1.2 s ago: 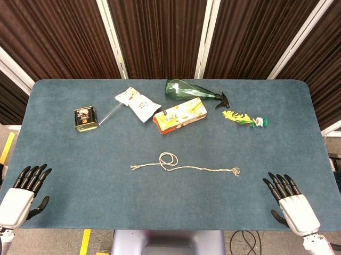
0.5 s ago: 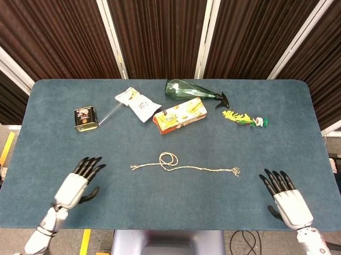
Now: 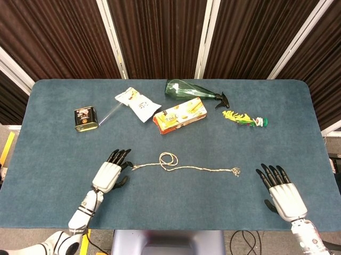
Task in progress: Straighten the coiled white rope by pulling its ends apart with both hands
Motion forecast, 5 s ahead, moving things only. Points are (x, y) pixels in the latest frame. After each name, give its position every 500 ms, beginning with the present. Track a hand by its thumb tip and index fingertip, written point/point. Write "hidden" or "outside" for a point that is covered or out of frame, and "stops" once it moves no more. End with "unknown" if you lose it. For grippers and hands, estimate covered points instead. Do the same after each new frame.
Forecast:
white rope: (182, 166) (182, 166) (182, 166) (181, 166) (176, 166) (175, 166) (175, 166) (174, 166) (177, 165) (180, 164) (176, 166)
left robot hand: (127, 177)/(132, 167) (135, 171)/(140, 162) (135, 169)/(137, 166) (133, 169)/(134, 166) (123, 167)/(124, 165) (119, 167)/(120, 164) (118, 166)/(119, 164) (117, 166)/(118, 163) (98, 162)/(99, 159) (76, 157)/(77, 154) (76, 161)/(77, 157)
right robot hand: (265, 200)/(256, 169) (266, 200)/(257, 169) (266, 199)/(258, 168) (261, 198)/(251, 167) (238, 184)/(231, 169) (232, 174)/(229, 167) (232, 173)/(230, 169) (233, 173)/(231, 169) (255, 172)/(254, 169) (282, 172)/(281, 167) (275, 174)/(274, 170)

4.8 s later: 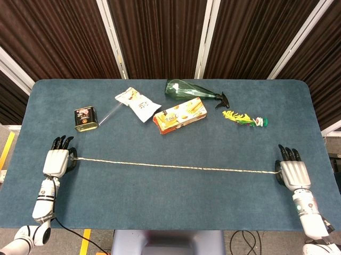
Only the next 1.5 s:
left robot hand: (74, 160)/(75, 157) (78, 162)/(79, 158) (77, 164)/(77, 145) (63, 176)/(61, 150)
right robot hand: (278, 174)/(277, 171) (270, 174)/(269, 170) (275, 179)/(271, 158) (279, 187)/(276, 158)

